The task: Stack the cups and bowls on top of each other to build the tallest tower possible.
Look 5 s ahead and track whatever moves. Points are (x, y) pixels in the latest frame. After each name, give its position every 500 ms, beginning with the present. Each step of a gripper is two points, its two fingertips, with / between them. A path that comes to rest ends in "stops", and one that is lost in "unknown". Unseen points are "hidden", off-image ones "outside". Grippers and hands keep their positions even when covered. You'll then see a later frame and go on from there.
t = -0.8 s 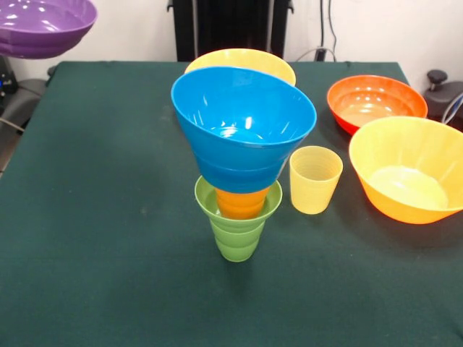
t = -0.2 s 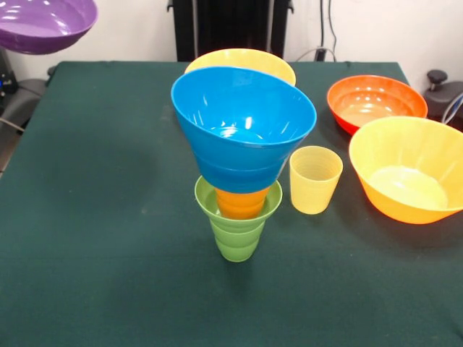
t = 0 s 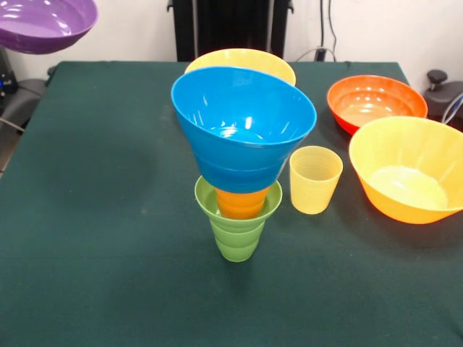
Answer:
purple bowl: (30, 14) (33, 17) (29, 19) (34, 9) (89, 13) (192, 27) (204, 26) (198, 24) (222, 35) (245, 41) (236, 46)
gripper: outside outside outside outside outside outside outside outside (138, 4)/(138, 4) (170, 18)/(170, 18) (158, 23)/(158, 23)

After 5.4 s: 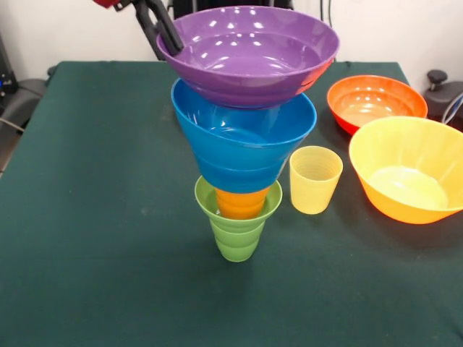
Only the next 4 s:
purple bowl: (248, 56) (261, 61) (252, 60) (251, 59) (261, 62) (268, 67) (265, 71) (261, 78) (260, 79)
gripper: (176, 46)/(176, 46) (193, 59)/(193, 59) (186, 57)/(186, 57) (183, 55)/(183, 55) (196, 57)/(196, 57) (202, 64)/(202, 64) (199, 66)/(199, 66) (195, 71)/(195, 71) (195, 73)/(195, 73)

